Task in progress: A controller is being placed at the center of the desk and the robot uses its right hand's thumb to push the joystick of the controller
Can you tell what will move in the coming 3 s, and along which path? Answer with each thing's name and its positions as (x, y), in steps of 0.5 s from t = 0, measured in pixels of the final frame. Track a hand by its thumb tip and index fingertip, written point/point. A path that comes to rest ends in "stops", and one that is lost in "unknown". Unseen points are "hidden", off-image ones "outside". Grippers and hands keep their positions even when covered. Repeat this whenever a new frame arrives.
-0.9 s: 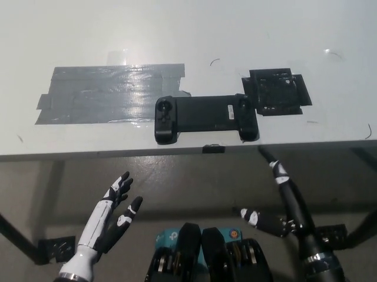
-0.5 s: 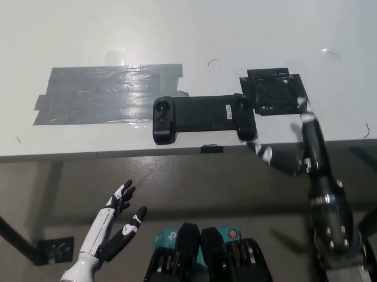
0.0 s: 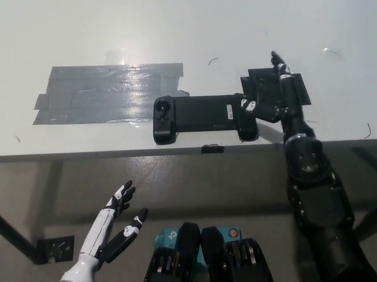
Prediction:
right robot hand: (236, 100)/(273, 52) (231, 104)/(266, 63) (241, 98)/(270, 67) (252, 84)/(285, 50) (254, 82)/(303, 28) (241, 190)/(282, 124) (239, 211)/(267, 152)

